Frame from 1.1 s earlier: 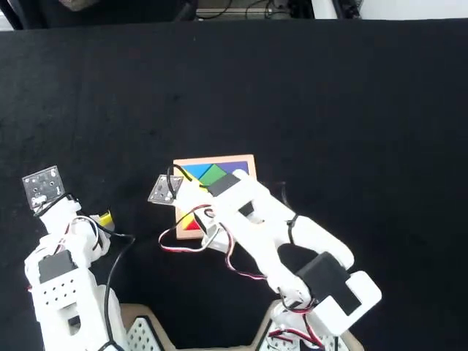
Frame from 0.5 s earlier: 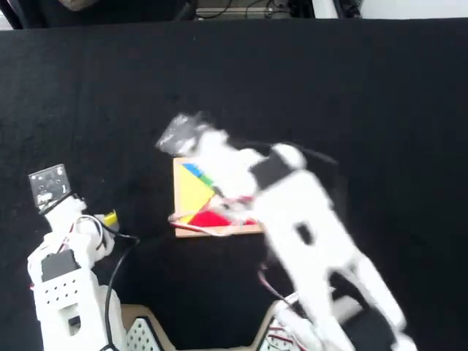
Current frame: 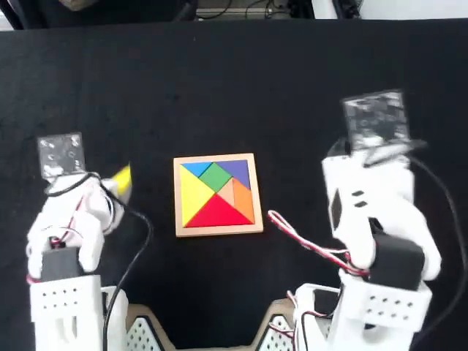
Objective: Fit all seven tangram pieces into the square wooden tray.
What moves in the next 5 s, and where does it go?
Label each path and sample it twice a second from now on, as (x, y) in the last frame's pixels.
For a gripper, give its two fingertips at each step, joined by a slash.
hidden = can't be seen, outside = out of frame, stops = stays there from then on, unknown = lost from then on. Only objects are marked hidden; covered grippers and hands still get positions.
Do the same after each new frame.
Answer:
left gripper: (78, 173)/(129, 164) (71, 154)/(121, 144) (83, 153)/(129, 145) (96, 185)/(142, 177) (103, 231)/(146, 227) (97, 234)/(129, 227) (97, 234)/(105, 233) (102, 233)/(108, 233) stops
right gripper: (341, 138)/(347, 137) (314, 141)/(320, 141) (306, 136)/(312, 136) (307, 180)/(312, 180) (307, 232)/(312, 232) stops

